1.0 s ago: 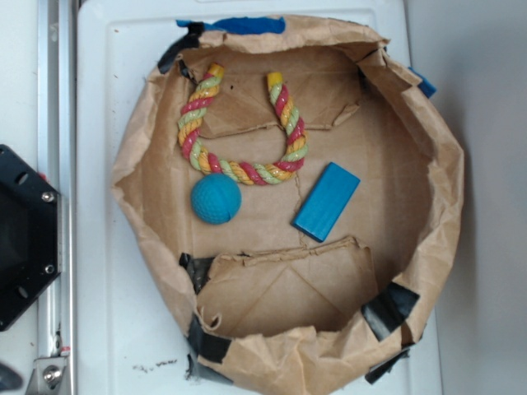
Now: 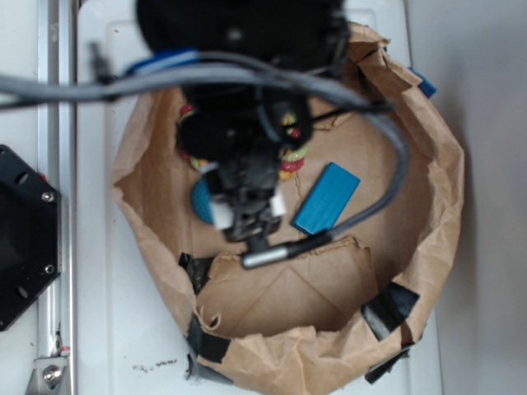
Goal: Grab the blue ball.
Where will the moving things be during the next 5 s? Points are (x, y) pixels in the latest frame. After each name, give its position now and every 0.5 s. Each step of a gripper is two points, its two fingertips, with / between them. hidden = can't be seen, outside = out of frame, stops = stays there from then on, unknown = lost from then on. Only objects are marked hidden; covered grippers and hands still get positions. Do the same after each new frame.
blue dimpled ball: (216, 198) (216, 198) (216, 198) (216, 198) (216, 198) (216, 198) (216, 198) hidden (218, 208) (221, 215) (203, 205)
robot's right gripper: (220, 112)/(243, 227) (245, 117)/(274, 216) (237, 130)/(266, 220) (238, 172)/(275, 236) (235, 174)/(280, 229) (235, 159)/(282, 216) (196, 163)/(240, 223) (202, 175)/(243, 235) (206, 203)/(246, 262) (218, 210)/(249, 254) (210, 207)/(230, 248)

